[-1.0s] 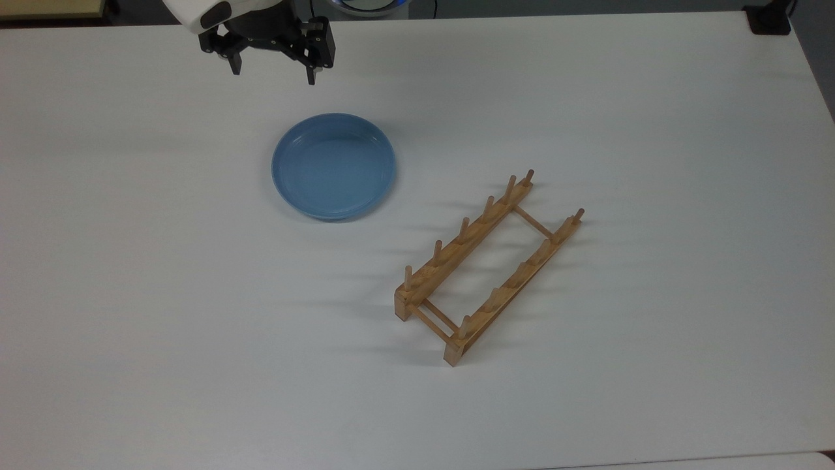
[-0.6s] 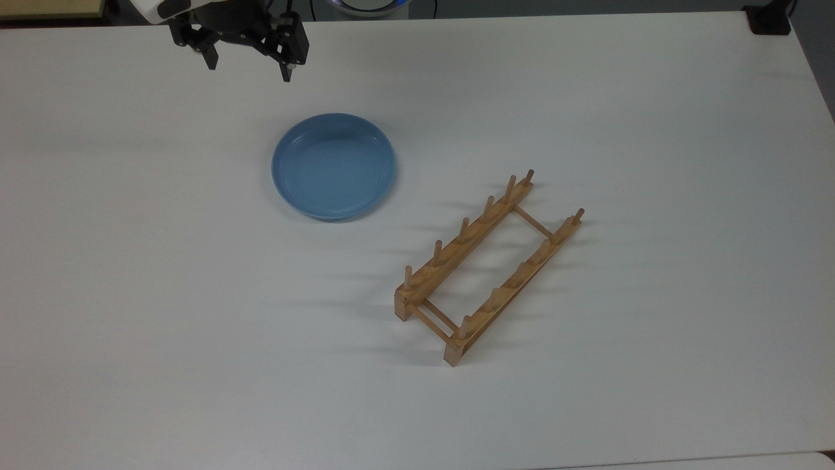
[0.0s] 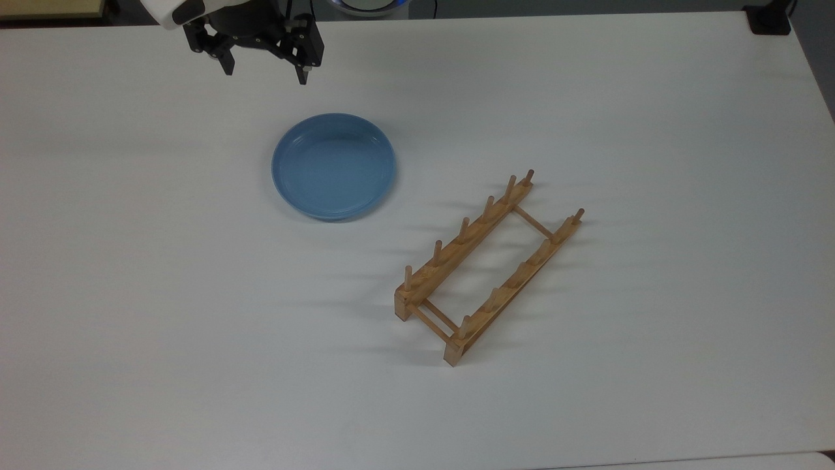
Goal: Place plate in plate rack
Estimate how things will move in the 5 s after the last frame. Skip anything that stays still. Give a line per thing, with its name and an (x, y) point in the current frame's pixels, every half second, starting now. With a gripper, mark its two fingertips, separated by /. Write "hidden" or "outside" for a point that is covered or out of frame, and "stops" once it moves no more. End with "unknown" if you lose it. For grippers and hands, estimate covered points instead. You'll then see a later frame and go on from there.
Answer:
blue plate: (334, 167) (334, 167) (334, 167) (334, 167) (334, 167) (337, 170) (335, 174) (323, 177) (342, 161) (426, 159) (509, 188)
gripper: (235, 70)/(301, 79) (236, 117)/(299, 120) (240, 159)/(296, 150) (257, 179)/(301, 167) (268, 189)/(295, 180) (281, 187)/(288, 185) (279, 188)/(285, 186) (260, 183)/(264, 182) (251, 137)/(256, 136) (339, 132)/(344, 132) (454, 161)/(458, 162)

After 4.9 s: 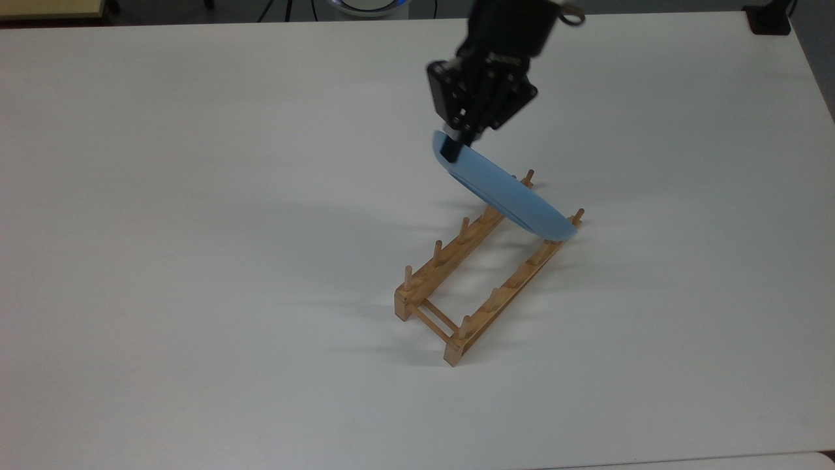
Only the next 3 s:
blue plate: (505, 187) (530, 195) (530, 193) (525, 198) stops
gripper: (445, 155)/(449, 156) (487, 169)/(491, 169) (496, 168)/(499, 169) (493, 175)/(499, 176) (478, 170)/(522, 178) (496, 134)/(562, 134) (364, 55)/(433, 51)

